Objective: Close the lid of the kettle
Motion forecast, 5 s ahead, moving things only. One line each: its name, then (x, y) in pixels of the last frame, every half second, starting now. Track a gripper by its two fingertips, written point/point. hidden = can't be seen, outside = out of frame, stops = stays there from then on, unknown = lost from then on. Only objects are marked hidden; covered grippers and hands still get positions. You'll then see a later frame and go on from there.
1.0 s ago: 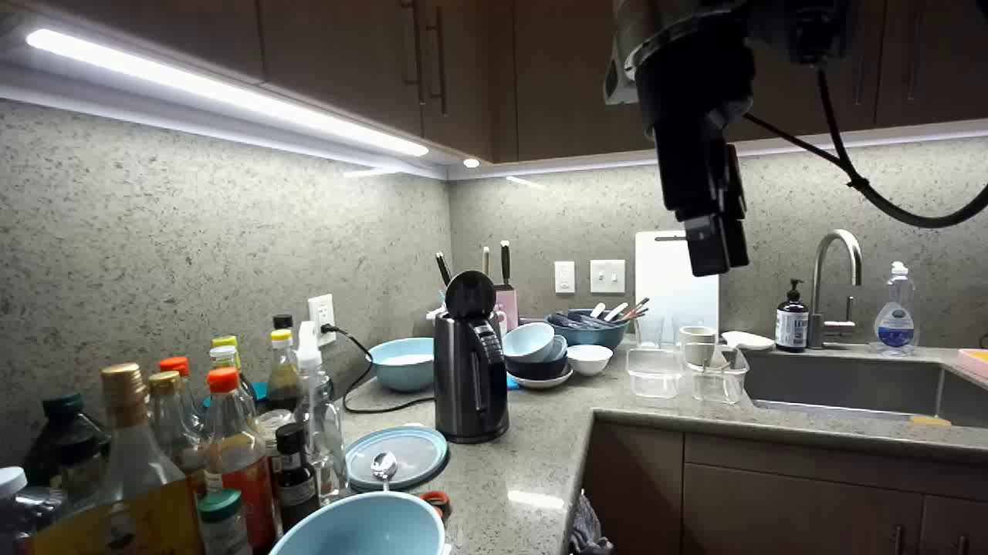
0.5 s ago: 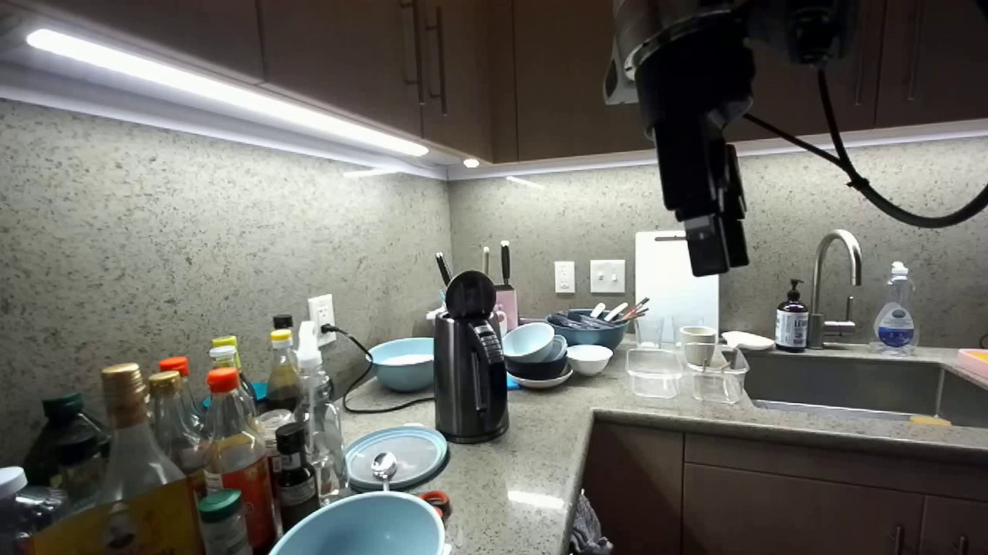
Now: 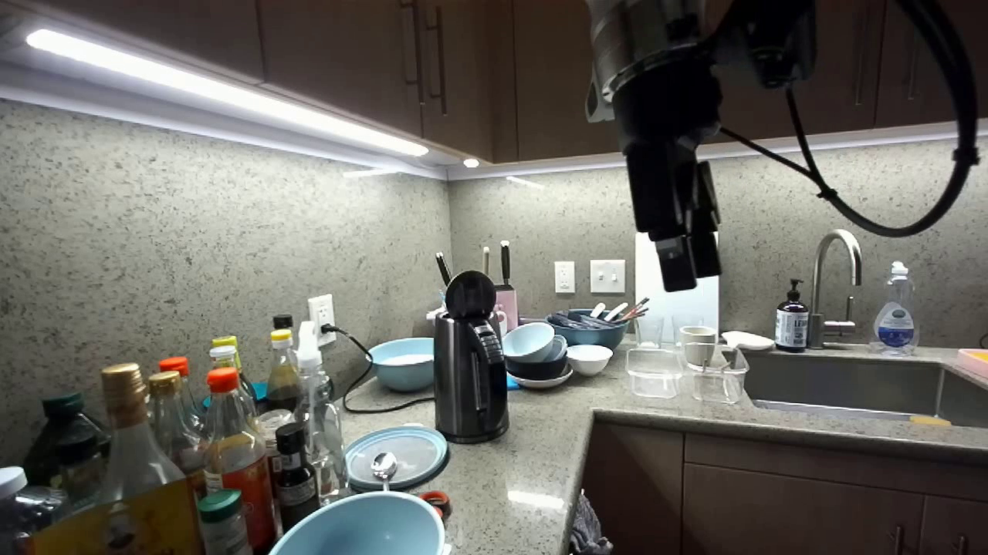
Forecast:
gripper: (710, 277)/(683, 290) (595, 282)/(562, 303) (574, 284)/(540, 304) (527, 297)/(485, 314) (505, 294)/(467, 314) (518, 281)/(478, 298) (501, 279)/(463, 297) (485, 265)/(448, 284) (503, 289)/(463, 305) (504, 298)/(463, 312) (503, 281)/(461, 291)

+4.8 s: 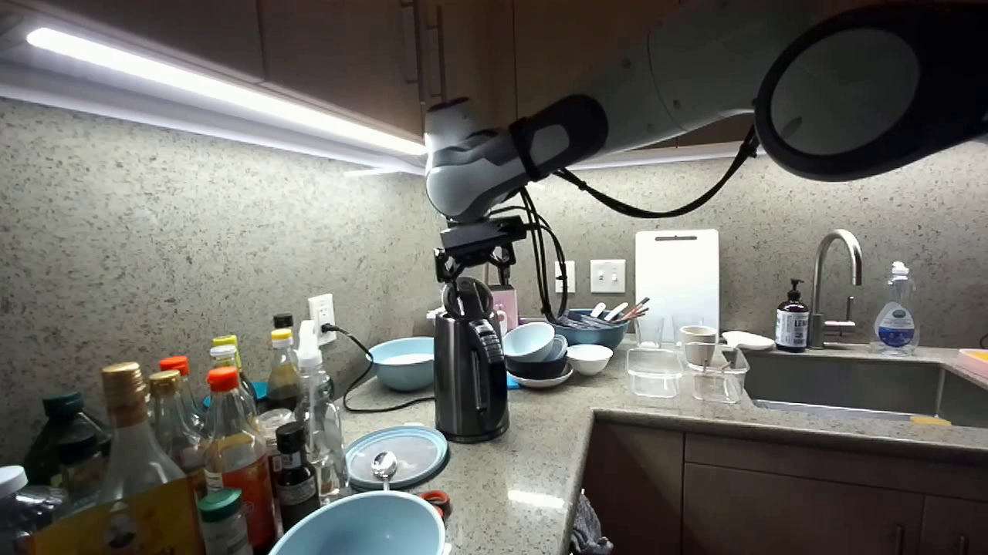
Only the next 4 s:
gripper: (501, 285)/(459, 295) (515, 283)/(474, 293) (518, 298)/(479, 310) (519, 311)/(479, 323) (521, 316)/(481, 325) (500, 296)/(455, 307) (493, 260)/(444, 269) (493, 220)/(440, 225) (501, 204)/(448, 207)

